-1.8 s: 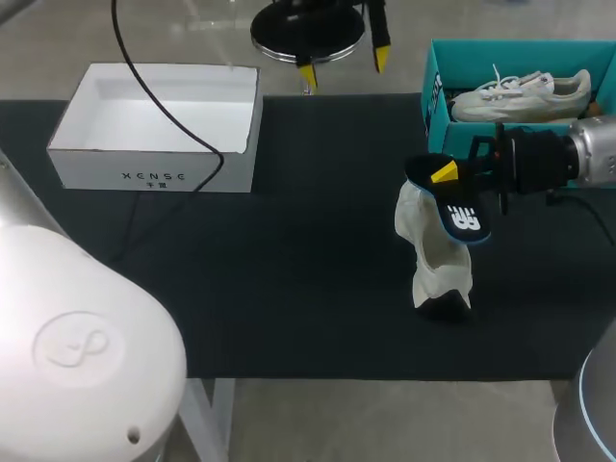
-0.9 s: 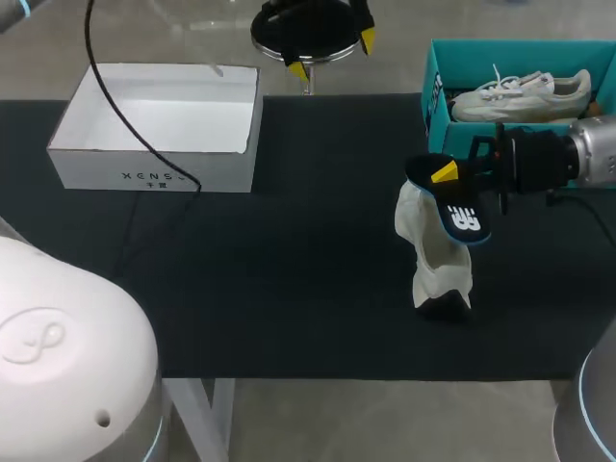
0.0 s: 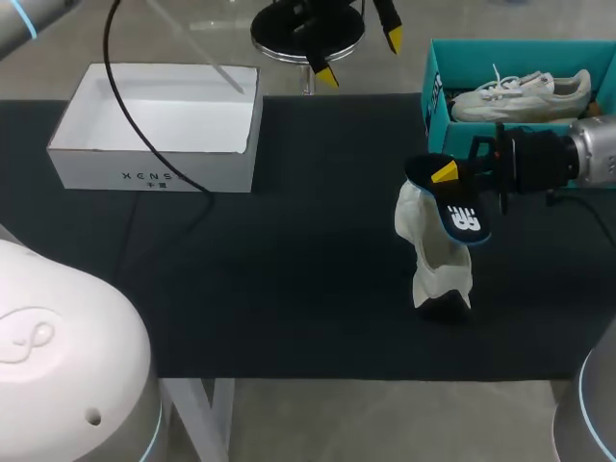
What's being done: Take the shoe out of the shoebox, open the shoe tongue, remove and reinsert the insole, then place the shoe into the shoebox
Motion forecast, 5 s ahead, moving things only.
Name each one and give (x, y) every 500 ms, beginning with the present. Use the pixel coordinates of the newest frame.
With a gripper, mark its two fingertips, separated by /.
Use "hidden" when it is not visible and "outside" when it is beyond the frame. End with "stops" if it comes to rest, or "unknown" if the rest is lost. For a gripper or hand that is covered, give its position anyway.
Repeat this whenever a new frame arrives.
robot's left gripper: (391, 55)/(338, 84) (391, 55)/(338, 84) (391, 55)/(338, 84) (401, 36)/(350, 71) (348, 27)/(307, 73) (346, 46)/(309, 97) (346, 44)/(309, 95) (340, 28)/(309, 88) (273, 52)/(265, 119) (288, 92)/(290, 156) (363, 120)/(362, 182)

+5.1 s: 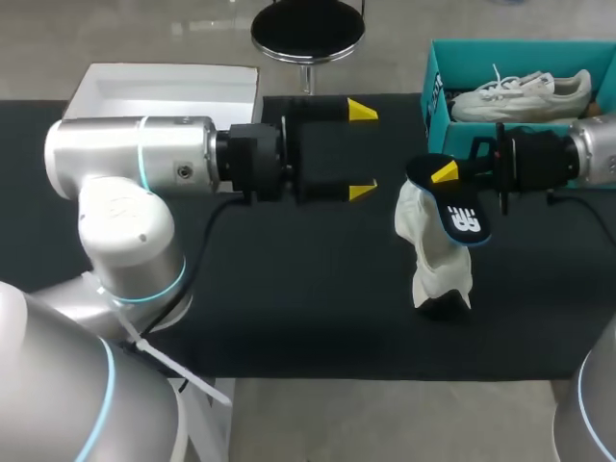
black insole with blue edge: (447, 195) (447, 195) (447, 195) (447, 195) (447, 195) (447, 192) (446, 195) (440, 195) (434, 193) (427, 190) (421, 185)
robot's left gripper: (375, 120)/(374, 181) (434, 131)/(423, 184) (444, 138)/(432, 190) (428, 153)/(415, 204) (439, 159)/(426, 209) (452, 181)/(448, 195) (450, 190)/(449, 193) (445, 189)/(444, 191) (436, 189)/(435, 191) (427, 184)/(426, 187) (418, 180)/(417, 183)
robot's right gripper: (433, 181)/(433, 184) (433, 181)/(433, 184) (433, 181)/(433, 184) (433, 181)/(433, 184) (433, 181)/(433, 184) (433, 181)/(433, 184) (433, 180)/(433, 184) (438, 173)/(440, 197) (512, 210)/(513, 258) (537, 211)/(552, 256) (532, 233)/(552, 255)

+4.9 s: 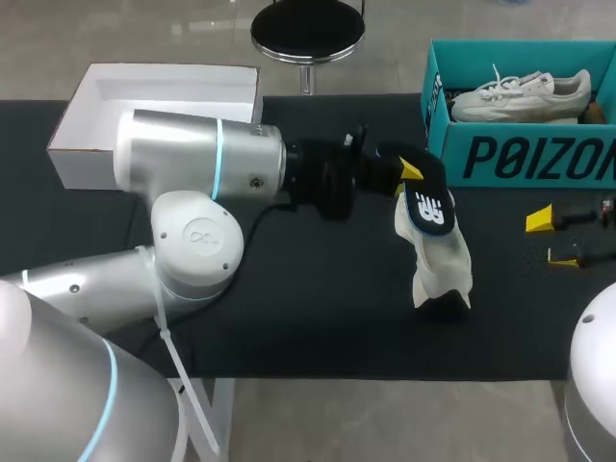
black insole with blue edge: (421, 184) (424, 192) (424, 189) (422, 193) (419, 222) (417, 252) (415, 281) (434, 270) (447, 272) (446, 260) (451, 253)
robot's left gripper: (420, 179)/(419, 181) (423, 187)/(422, 189) (425, 181)/(423, 184) (421, 186)/(420, 189) (406, 219)/(404, 222) (397, 250)/(396, 253) (416, 280)/(415, 282) (435, 267)/(434, 269) (450, 270)/(449, 273) (447, 258)/(447, 261) (456, 246)/(456, 248)
robot's right gripper: (527, 226)/(547, 255) (573, 246)/(593, 246) (586, 241)/(603, 223) (572, 236)/(592, 220) stops

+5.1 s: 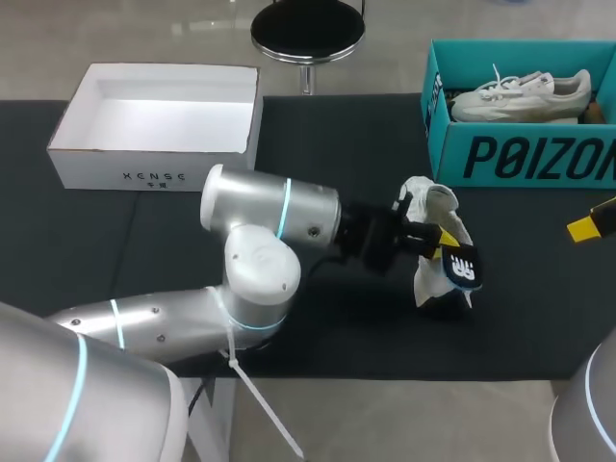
black insole with blue edge: (452, 252) (451, 251) (450, 250) (449, 249) (447, 245) (445, 242) (445, 237) (445, 234) (443, 230) (440, 232) (438, 235)
robot's left gripper: (457, 247)/(456, 250) (454, 242)/(450, 249) (460, 238)/(452, 254) (452, 254)/(451, 256) (442, 245)/(441, 246) (452, 233)/(447, 243) (446, 239)/(441, 248) (445, 244)/(444, 245) (439, 233)/(438, 235) (447, 233)/(438, 246) (444, 209)/(413, 241)

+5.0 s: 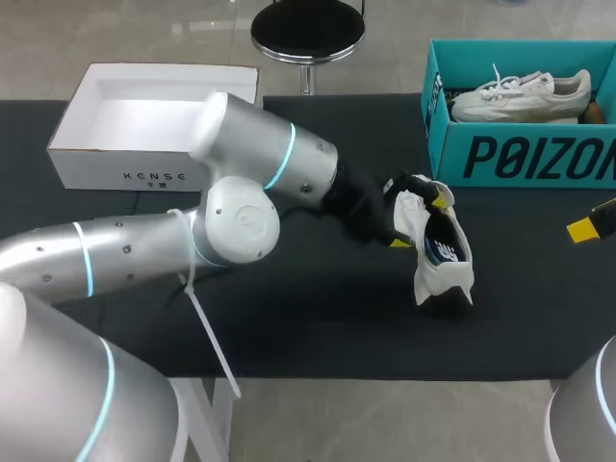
robot's left gripper: (444, 209)/(413, 241) (416, 255)/(403, 258) (427, 237)/(427, 237) (438, 254)/(438, 254) (442, 255)/(442, 255) (449, 265)/(448, 265) (452, 252)/(452, 252) (455, 259)/(455, 259) (453, 271)/(453, 271) (449, 251)/(449, 251) (446, 208)/(446, 208)

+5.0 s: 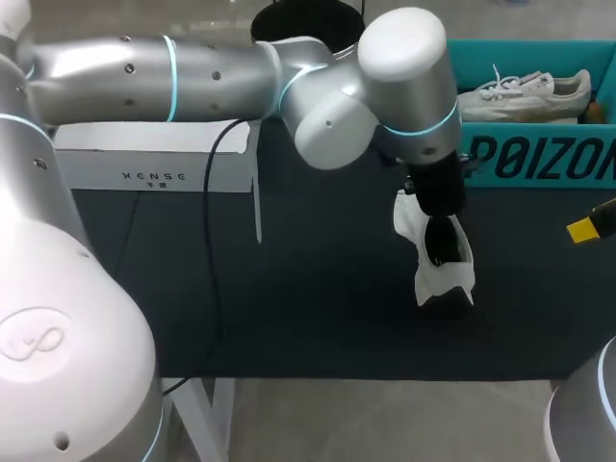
robot's left gripper: (446, 208)/(446, 208) (447, 220)/(447, 220) (449, 226)/(442, 228) (457, 229)/(417, 237) (469, 207)/(423, 219) (452, 191)/(427, 199) (394, 164)/(394, 164) (389, 143)/(368, 166) (382, 143)/(362, 183) (385, 164)/(386, 202) (381, 164)/(391, 196)

